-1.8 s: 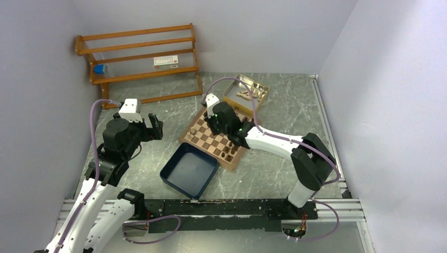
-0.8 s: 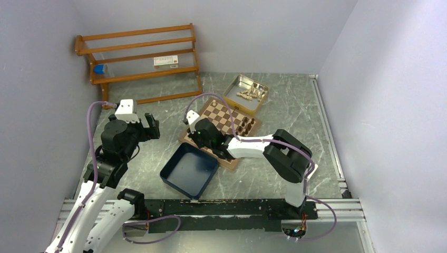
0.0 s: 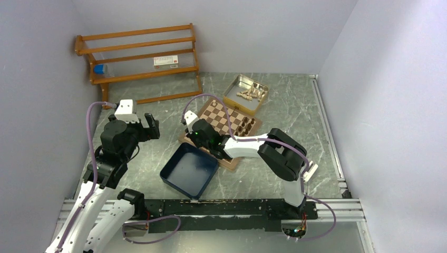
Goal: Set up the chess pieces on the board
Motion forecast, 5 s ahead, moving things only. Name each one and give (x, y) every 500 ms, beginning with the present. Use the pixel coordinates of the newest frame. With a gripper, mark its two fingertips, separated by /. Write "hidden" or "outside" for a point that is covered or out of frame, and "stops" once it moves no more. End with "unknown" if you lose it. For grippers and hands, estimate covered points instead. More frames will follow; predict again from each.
robot's right gripper: (192, 136)/(193, 134) (192, 137)/(194, 135) (190, 137)/(194, 133) (189, 136)/(195, 131) (198, 111)/(204, 108) (242, 87)/(247, 86) (250, 87)/(254, 87) (254, 86)/(259, 86) (255, 91)/(259, 90) stops

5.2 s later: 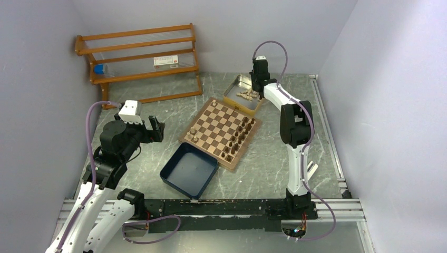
robot's right gripper: (258, 86)/(260, 86) (250, 86)/(252, 86) (226, 100)/(228, 99) (206, 119)/(208, 118) (199, 129)/(201, 128) (197, 130)/(199, 129) (196, 132)/(198, 131) stops

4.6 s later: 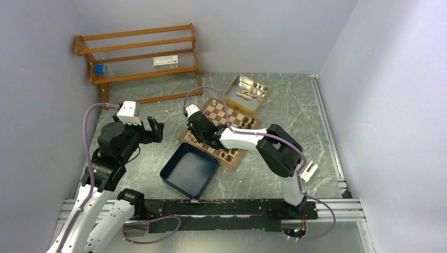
robot's right gripper: (197, 134)/(200, 132) (196, 134)/(199, 131) (195, 130)/(200, 127) (214, 104)/(225, 100) (252, 84)/(256, 84) (254, 85)/(257, 85) (255, 87)/(258, 87) (256, 86)/(260, 86) (256, 86)/(259, 86) stops

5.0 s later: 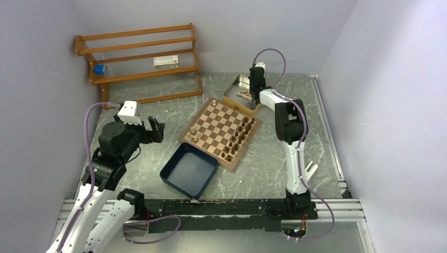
robot's right gripper: (256, 89)/(258, 89) (257, 86)/(259, 86) (244, 88)/(246, 87) (216, 105)/(217, 105) (203, 121)/(204, 120) (200, 126)/(202, 125) stops

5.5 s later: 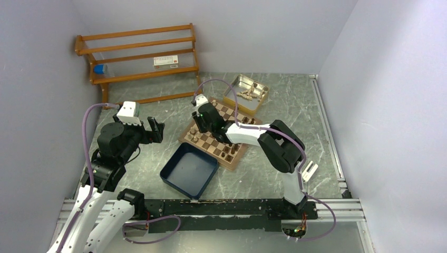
robot's right gripper: (197, 124)/(201, 121) (201, 115)/(206, 113) (240, 86)/(245, 86) (251, 86)/(256, 86) (251, 86)/(255, 86) (252, 86)/(255, 87) (253, 86)/(254, 86) (253, 87)/(255, 87) (254, 85)/(255, 85) (242, 87)/(244, 86) (218, 104)/(220, 104)

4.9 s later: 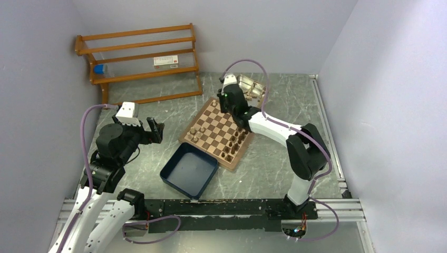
robot's right gripper: (221, 101)/(222, 101) (208, 114)/(210, 114) (205, 122)/(207, 121) (205, 122)/(207, 121) (205, 121)/(206, 120) (204, 121)/(207, 120) (203, 121)/(207, 119) (204, 115)/(210, 112) (236, 91)/(242, 90) (247, 85)/(252, 86) (248, 84)/(253, 85)

